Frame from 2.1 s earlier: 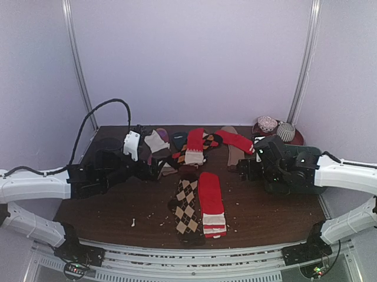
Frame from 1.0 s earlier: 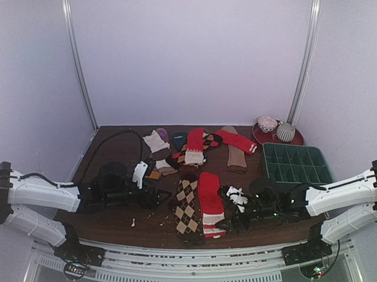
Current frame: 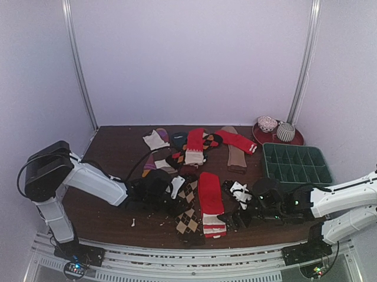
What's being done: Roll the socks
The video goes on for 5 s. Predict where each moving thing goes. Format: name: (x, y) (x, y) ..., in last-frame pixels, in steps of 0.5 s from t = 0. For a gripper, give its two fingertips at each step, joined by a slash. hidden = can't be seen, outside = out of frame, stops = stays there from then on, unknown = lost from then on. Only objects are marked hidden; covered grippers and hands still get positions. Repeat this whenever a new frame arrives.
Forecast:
brown argyle sock pair: (186, 208) (183, 207) (169, 209) (168, 209) (167, 209) (166, 209) (161, 209) stops
red sock pair with striped cuffs: (211, 204) (211, 204) (211, 204) (211, 204) (211, 204) (211, 204) (211, 204) (211, 204) (211, 205) (207, 206) (205, 210)
left gripper: (191, 206)/(181, 214) (182, 207)/(176, 214) (170, 210)/(165, 217) (174, 202)/(163, 213) (184, 206)/(170, 216) (192, 228)/(180, 236) (179, 232)/(167, 240) (171, 229)/(159, 238) (168, 227)/(156, 237) stops
right gripper: (217, 217)/(235, 229) (217, 218)/(236, 230) (217, 232)/(237, 242) (212, 226)/(232, 239) (212, 219)/(231, 234) (216, 220)/(235, 233) (217, 231)/(237, 243) (217, 228)/(236, 239) (211, 228)/(228, 238) (205, 222)/(219, 232) (207, 221)/(219, 231)

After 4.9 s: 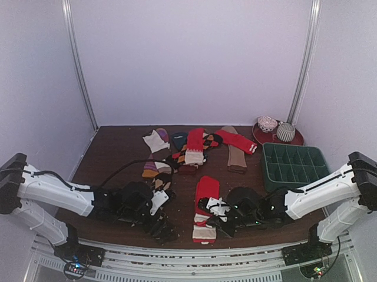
red sock pair with striped cuffs: (206, 210) (205, 213) (204, 215) (204, 216) (204, 216) (204, 216) (204, 216) (204, 217) (204, 218) (203, 217) (201, 212)
left gripper: (167, 226)/(155, 236) (171, 227)/(158, 237) (175, 224)/(162, 235) (183, 222)/(170, 231) (190, 206)/(178, 216) (194, 198)/(182, 210) (195, 197)/(185, 207) (193, 199)/(188, 203) (191, 196)/(183, 204) (186, 193)/(172, 206) (181, 193)/(167, 205)
right gripper: (207, 221)/(219, 231) (207, 223)/(221, 232) (208, 228)/(223, 237) (210, 231)/(225, 241) (212, 229)/(228, 239) (212, 227)/(228, 238) (211, 227)/(227, 238) (207, 233)/(223, 242) (206, 235)/(222, 242) (203, 224)/(220, 233) (200, 216)/(217, 225)

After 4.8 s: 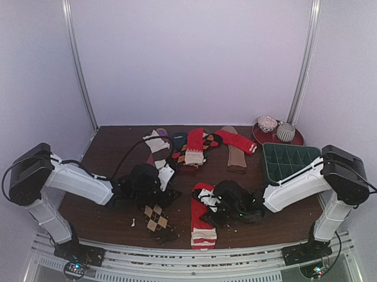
red sock pair with striped cuffs: (203, 216) (200, 207) (197, 199) (197, 199) (197, 199) (197, 199) (197, 198) (198, 196) stops
left gripper: (181, 193)/(167, 205) (180, 194)/(166, 205) (179, 194)/(165, 205) (180, 193)/(166, 205) (180, 194)/(166, 205) (180, 194)/(167, 206) (181, 196)/(168, 206) (190, 207)/(175, 215) (193, 211)/(182, 217) (195, 214)/(188, 218) (197, 216)/(194, 219)
right gripper: (200, 218)/(216, 227) (200, 214)/(218, 223) (201, 209)/(219, 218) (200, 227)/(217, 231) (199, 231)/(215, 234) (198, 231)/(214, 235) (196, 223)/(209, 226) (198, 219)/(205, 222) (199, 219)/(205, 221) stops

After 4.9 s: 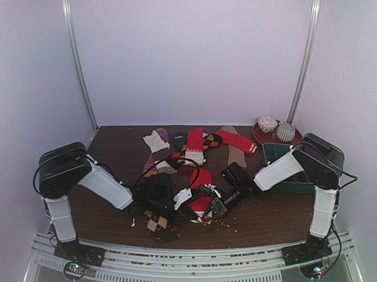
left gripper: (197, 216)/(194, 219) (198, 215)/(195, 218) (198, 214)/(195, 218) (195, 215)/(192, 218) (194, 214)/(191, 217) (197, 211)/(193, 214) (198, 209)/(195, 212) (195, 208)/(192, 211) (194, 207)/(191, 211) (195, 207)/(189, 211) (196, 206)/(186, 211)
right gripper: (201, 219)/(205, 221) (205, 214)/(205, 222) (206, 214)/(206, 222) (205, 214)/(209, 220) (204, 213)/(210, 218) (204, 213)/(208, 216) (209, 210)/(216, 214) (210, 212)/(221, 220) (206, 215)/(215, 222) (204, 215)/(211, 220) (203, 213)/(209, 217)

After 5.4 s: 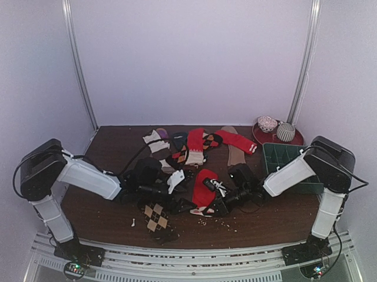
left gripper: (197, 206)/(183, 211) (198, 208)/(189, 213) (199, 211)/(194, 214) (198, 211)/(194, 215) (198, 211)/(194, 215) (197, 211)/(194, 215) (194, 208)/(185, 213) (192, 205)/(178, 212) (194, 207)/(185, 212) (195, 208)/(191, 212) (195, 208)/(192, 211)
right gripper: (203, 212)/(207, 215) (203, 212)/(207, 215) (204, 211)/(207, 214) (205, 213)/(210, 218) (206, 215)/(213, 221) (207, 217)/(216, 224) (203, 215)/(210, 220) (200, 213)/(204, 215) (204, 214)/(210, 216) (208, 215)/(215, 218) (208, 214)/(217, 219)

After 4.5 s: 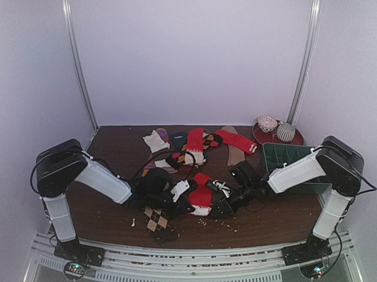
left gripper: (195, 209)/(191, 212) (195, 208)/(192, 211) (196, 207)/(193, 211) (192, 205)/(185, 209) (189, 203)/(177, 209) (194, 205)/(187, 212) (193, 205)/(193, 213) (193, 208)/(192, 216) (196, 211)/(193, 214) (198, 209)/(195, 212) (199, 209)/(196, 212)
right gripper: (208, 215)/(216, 218) (208, 213)/(217, 219) (207, 212)/(218, 220) (204, 210)/(215, 218) (200, 209)/(207, 213) (200, 210)/(205, 213) (201, 212)/(205, 214) (201, 212)/(206, 214) (207, 213)/(214, 216) (213, 212)/(224, 219) (210, 212)/(221, 221)

